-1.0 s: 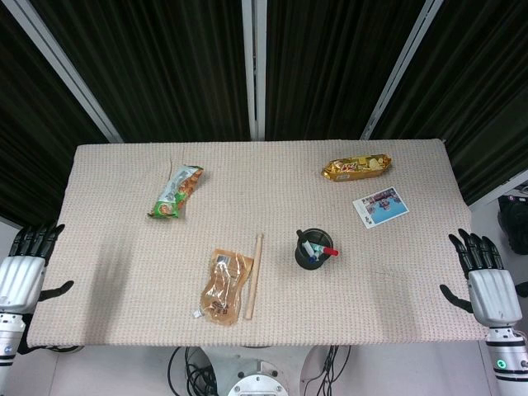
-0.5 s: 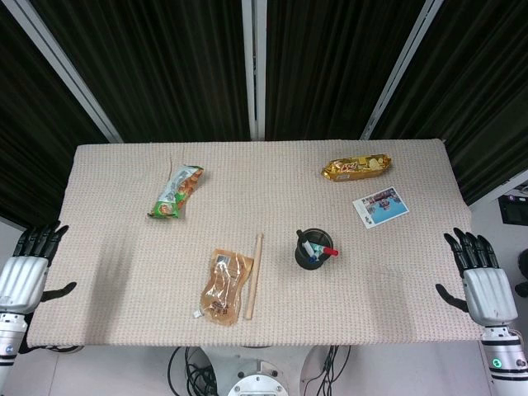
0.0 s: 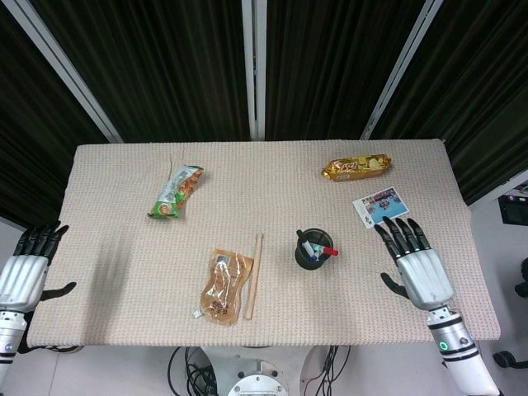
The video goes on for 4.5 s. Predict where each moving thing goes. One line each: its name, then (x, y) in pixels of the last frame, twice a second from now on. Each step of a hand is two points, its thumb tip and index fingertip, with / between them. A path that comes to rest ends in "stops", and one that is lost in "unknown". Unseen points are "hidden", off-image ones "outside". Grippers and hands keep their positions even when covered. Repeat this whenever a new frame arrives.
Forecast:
blue-capped marker: (315, 256) (315, 256) (315, 256) (315, 256) (315, 256) (317, 253) (340, 242) (371, 236) (367, 250) (363, 264)
right robot hand: (382, 274)/(375, 225) (322, 271)/(304, 234) (314, 265)/(301, 238) (313, 263)/(303, 243) (314, 262)/(308, 247) (319, 260)/(315, 247) (345, 250)/(343, 241) (389, 244)/(389, 229) (425, 262)/(433, 227) (460, 280)/(476, 224)

